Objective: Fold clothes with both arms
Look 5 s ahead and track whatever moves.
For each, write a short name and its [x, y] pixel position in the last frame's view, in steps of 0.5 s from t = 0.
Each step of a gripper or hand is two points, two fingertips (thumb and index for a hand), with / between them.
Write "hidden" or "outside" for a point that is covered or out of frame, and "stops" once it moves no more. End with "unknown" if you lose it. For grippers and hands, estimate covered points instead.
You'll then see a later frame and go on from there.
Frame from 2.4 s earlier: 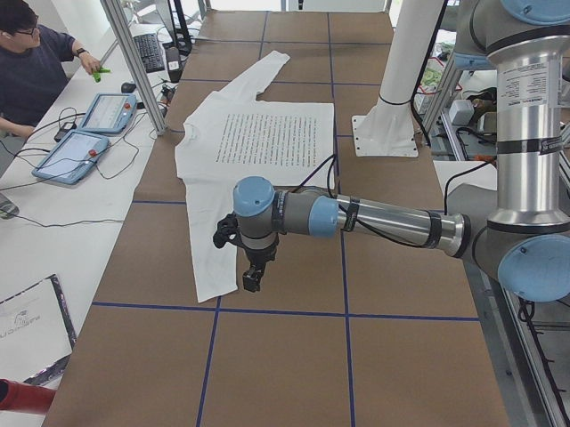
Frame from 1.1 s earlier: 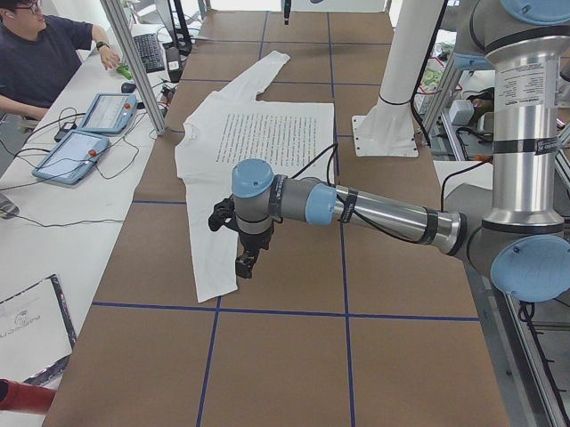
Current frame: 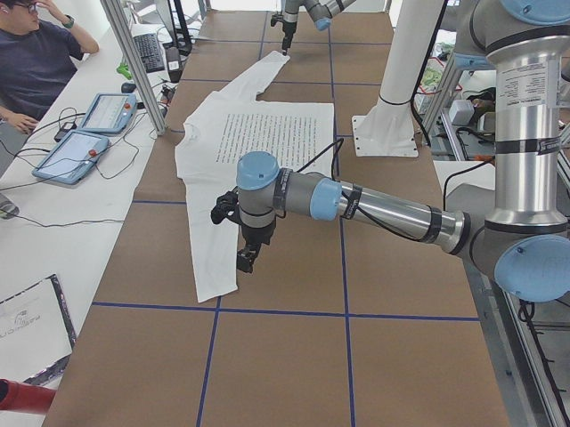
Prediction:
hand on the left: [34, 118]/[39, 124] [33, 118]/[38, 124] [32, 118]/[38, 124] [32, 117]/[38, 123] [33, 117]/[40, 123] [45, 95]/[50, 102] [54, 87]/[58, 93] [60, 85]/[64, 92] [65, 82]/[69, 89] [65, 74]/[69, 82] [71, 70]/[76, 78]
hand on the right: [37, 6]/[32, 3] [45, 4]/[39, 2] [52, 3]/[46, 1] [54, 5]/[48, 3] [50, 12]/[45, 9] [72, 50]/[76, 52] [79, 57]/[87, 60] [79, 49]/[88, 51] [79, 44]/[89, 45] [80, 49]/[88, 52] [74, 64]/[79, 68]
robot's left gripper: [249, 270]/[265, 245] [249, 270]/[266, 245] [249, 269]/[266, 244] [249, 269]/[265, 244] [249, 268]/[265, 243] [249, 268]/[265, 243] [248, 268]/[265, 243] [251, 270]/[267, 245] [255, 275]/[271, 248] stops
robot's right gripper: [285, 56]/[289, 49] [283, 59]/[286, 53] [283, 60]/[286, 55] [285, 60]/[285, 58] [281, 59]/[281, 59] [257, 63]/[257, 62] [234, 66]/[234, 66] [224, 87]/[224, 87] [222, 106]/[222, 105] [228, 121]/[228, 120] [242, 133]/[242, 132]

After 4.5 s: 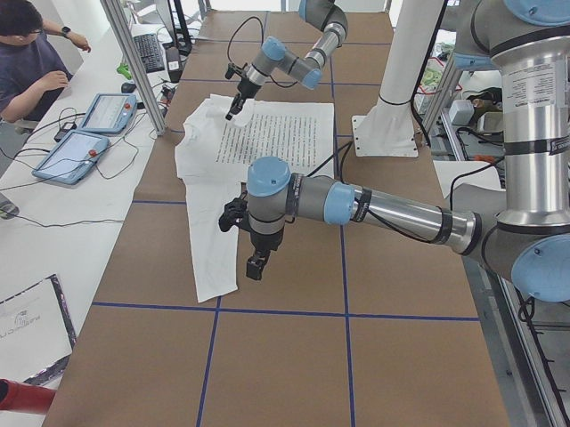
hand on the left: [64, 74]/[69, 82] [70, 71]/[75, 79] [76, 67]/[82, 75] [81, 65]/[87, 73] stops
hand on the right: [80, 48]/[89, 51] [74, 62]/[80, 67] [69, 77]/[70, 83] [64, 88]/[63, 95] stops
robot's left gripper: [257, 277]/[272, 251] [258, 278]/[273, 252] [258, 279]/[273, 252] [258, 278]/[273, 252] [242, 265]/[260, 240] [206, 253]/[228, 231] [192, 257]/[212, 234] [208, 274]/[223, 250] [218, 296]/[230, 272] [226, 295]/[237, 273] [229, 294]/[238, 275]
robot's right gripper: [227, 119]/[227, 119] [240, 131]/[240, 131] [255, 142]/[255, 142] [259, 147]/[259, 140] [241, 129]/[245, 117] [226, 97]/[232, 87] [231, 64]/[234, 55] [242, 38]/[242, 30] [247, 33]/[247, 24] stops

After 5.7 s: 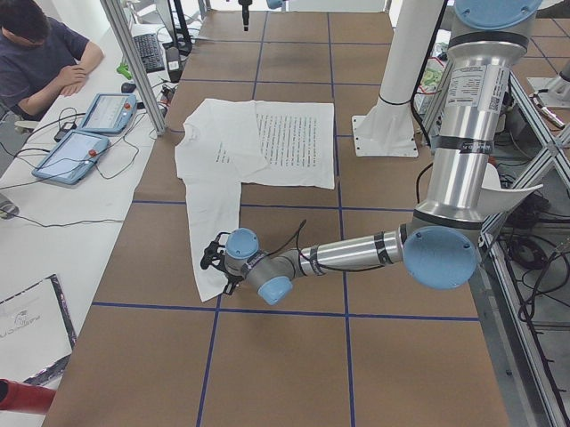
white long-sleeve printed shirt: [243, 164] [244, 160] [245, 156] [246, 152] [248, 148] [250, 145] stops
robot's left gripper: [233, 284]/[234, 283] [226, 256]/[226, 256] [206, 214]/[206, 214] [202, 173]/[202, 172] [218, 136]/[218, 136] [234, 117]/[234, 116] [252, 108]/[252, 107] [263, 103]/[263, 102] [274, 104]/[274, 102] [275, 111]/[277, 97] [264, 121]/[270, 104]

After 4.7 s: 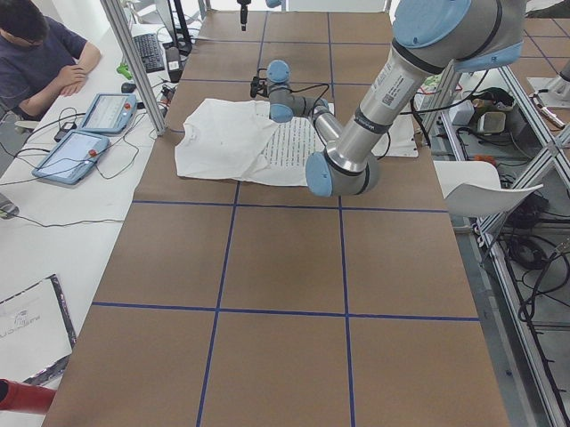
hand on the left: [79, 67]/[86, 74] [79, 67]/[86, 74] [79, 67]/[86, 74] [79, 67]/[86, 74] [79, 67]/[86, 74] [79, 67]/[86, 74] [79, 67]/[86, 74] [75, 63]/[82, 71] [68, 57]/[74, 65] [59, 51]/[65, 60] [35, 47]/[34, 51]
robot's left gripper: [273, 117]/[276, 98] [253, 127]/[260, 109] [228, 143]/[239, 127] [219, 152]/[232, 136] [219, 154]/[232, 138] [219, 154]/[232, 138] [219, 154]/[232, 138] [219, 154]/[232, 138] [219, 154]/[233, 137] [221, 152]/[234, 136] [241, 154]/[254, 136]
robot's right gripper: [245, 32]/[246, 25] [242, 47]/[245, 40] [248, 73]/[252, 63] [251, 102]/[257, 90] [255, 119]/[260, 105] [258, 128]/[263, 113] [262, 130]/[267, 115] [265, 126]/[268, 109] [269, 107]/[269, 90] [276, 89]/[275, 73] [287, 74]/[288, 61]

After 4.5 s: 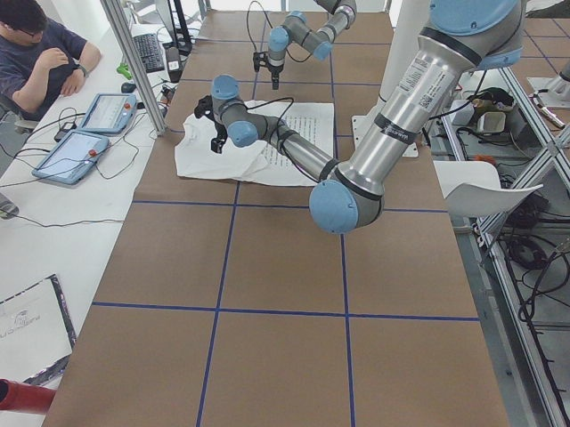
hand on the left: [61, 52]/[68, 61] [38, 47]/[37, 52] [15, 44]/[8, 44] [15, 46]/[7, 45] [15, 47]/[6, 45] [16, 46]/[8, 44] [36, 52]/[33, 53] [56, 58]/[58, 63] [72, 63]/[78, 72] stops
robot's left gripper: [220, 152]/[233, 136] [238, 154]/[251, 137] [275, 157]/[285, 139] [310, 172]/[314, 154] [324, 183]/[325, 166] [325, 188]/[325, 173] [326, 189]/[326, 176] [328, 189]/[329, 177] [330, 188]/[330, 177] [330, 185]/[330, 181] [331, 177]/[331, 176]
robot's right gripper: [275, 90]/[274, 74] [287, 74]/[287, 61] [296, 79]/[298, 70] [308, 88]/[311, 79] [311, 88]/[314, 79] stops

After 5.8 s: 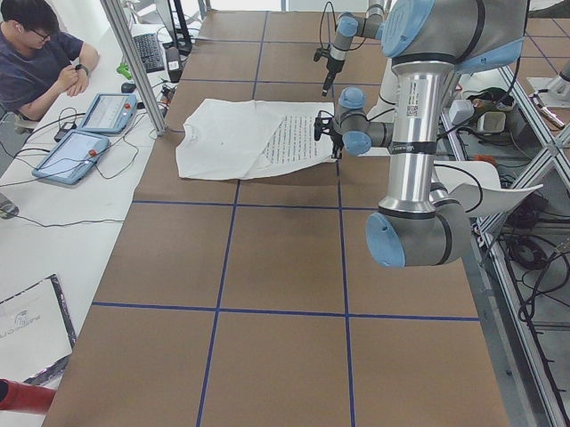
white long-sleeve printed shirt: [252, 139] [252, 139] [252, 139] [252, 139] [252, 139] [252, 139] [254, 138] [259, 136] [263, 138] [267, 141] [270, 142]
robot's left gripper: [333, 158]/[333, 157] [334, 154]/[334, 153] [334, 151]/[334, 150] [334, 150]/[334, 150] [334, 149]/[334, 149] [334, 149]/[334, 148] [335, 149]/[335, 148] [340, 141]/[340, 141] [360, 118]/[360, 117] [336, 118]/[336, 117] [296, 119]/[296, 118]
robot's right gripper: [324, 96]/[328, 89] [329, 101]/[332, 94] [330, 104]/[333, 98] [330, 105]/[332, 100] [330, 106]/[332, 101] [330, 106]/[332, 102] [331, 104]/[331, 104] [335, 90]/[335, 89] [347, 67]/[347, 67] [330, 65]/[331, 65] [298, 64]/[298, 63]

